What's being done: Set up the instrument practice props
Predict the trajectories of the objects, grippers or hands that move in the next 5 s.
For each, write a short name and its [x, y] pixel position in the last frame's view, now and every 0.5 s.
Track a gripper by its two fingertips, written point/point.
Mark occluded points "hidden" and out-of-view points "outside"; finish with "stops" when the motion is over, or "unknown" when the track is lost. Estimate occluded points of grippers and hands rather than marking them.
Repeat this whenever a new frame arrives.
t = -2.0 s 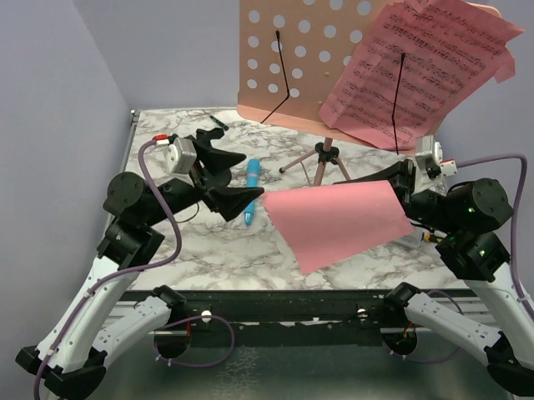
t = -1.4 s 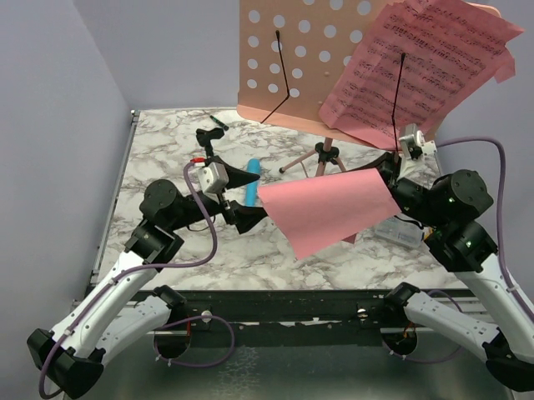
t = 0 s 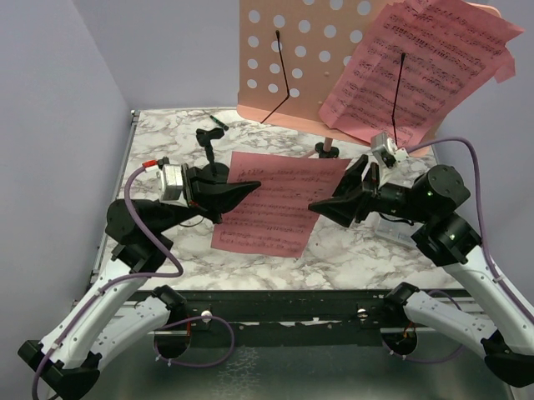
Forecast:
pink sheet music page: [276, 204] [277, 198] [284, 212] [321, 187] [371, 143] [388, 119] [377, 112] [360, 97] [345, 82] [328, 69] [300, 66]
robot's left gripper: [260, 180]/[260, 180] [259, 180]/[259, 180] [250, 160]/[262, 196] [245, 136]/[266, 166] [253, 100]/[276, 121] [277, 77]/[292, 87] [288, 76]/[291, 78] [283, 81]/[283, 81] [282, 82]/[282, 82] [285, 87]/[285, 87] [287, 88]/[287, 88]
robot's right gripper: [309, 204]/[312, 187] [304, 197]/[304, 195] [310, 193]/[310, 192] [346, 155]/[346, 154] [407, 107]/[407, 107] [419, 84]/[419, 83] [405, 75]/[405, 74] [389, 54]/[390, 54] [380, 41]/[381, 41] [360, 27]/[361, 27] [328, 31]/[328, 31]

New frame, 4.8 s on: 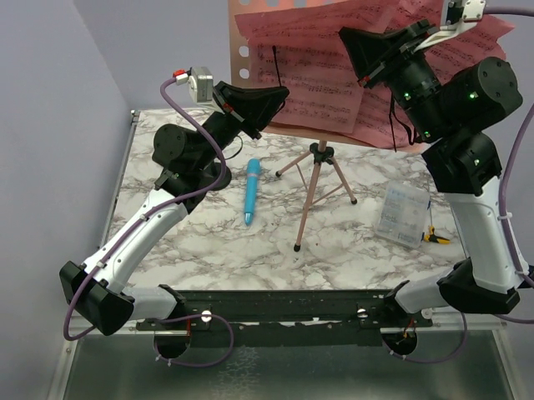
pink sheet music page: [310, 65] [284, 67] [282, 62] stops
robot's left gripper: [286, 88]/[286, 88] [287, 88]/[287, 88] [281, 84]/[292, 96] [277, 83]/[292, 99] [267, 87]/[287, 109] [255, 99]/[277, 121] [235, 133]/[259, 153] [225, 182]/[249, 189] [221, 200]/[244, 200] [223, 202]/[249, 201] [202, 188]/[223, 180]
robot's right gripper: [342, 29]/[343, 28] [310, 38]/[311, 38] [307, 39]/[307, 39] [308, 45]/[315, 42] [327, 58]/[350, 43] [338, 83]/[363, 59] [319, 141]/[339, 112] [305, 216]/[314, 187] [304, 243]/[321, 228] [310, 225]/[331, 217] [339, 198]/[358, 201]

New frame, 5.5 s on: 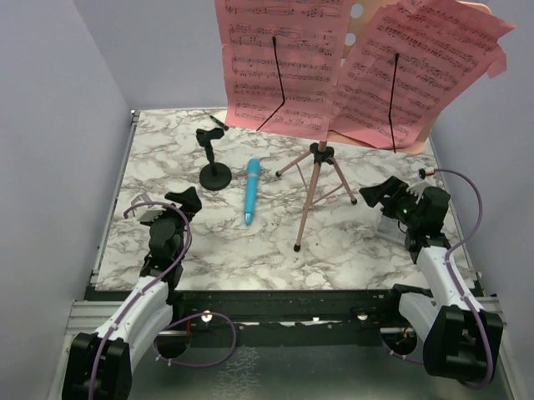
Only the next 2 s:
robot's left gripper: [173, 202]/[191, 186] [166, 198]/[193, 187] [169, 191]/[197, 187] stops
robot's right gripper: [362, 189]/[380, 198] [390, 181]/[412, 195] [391, 187]/[417, 198] [386, 185]/[413, 193] [375, 177]/[403, 181]

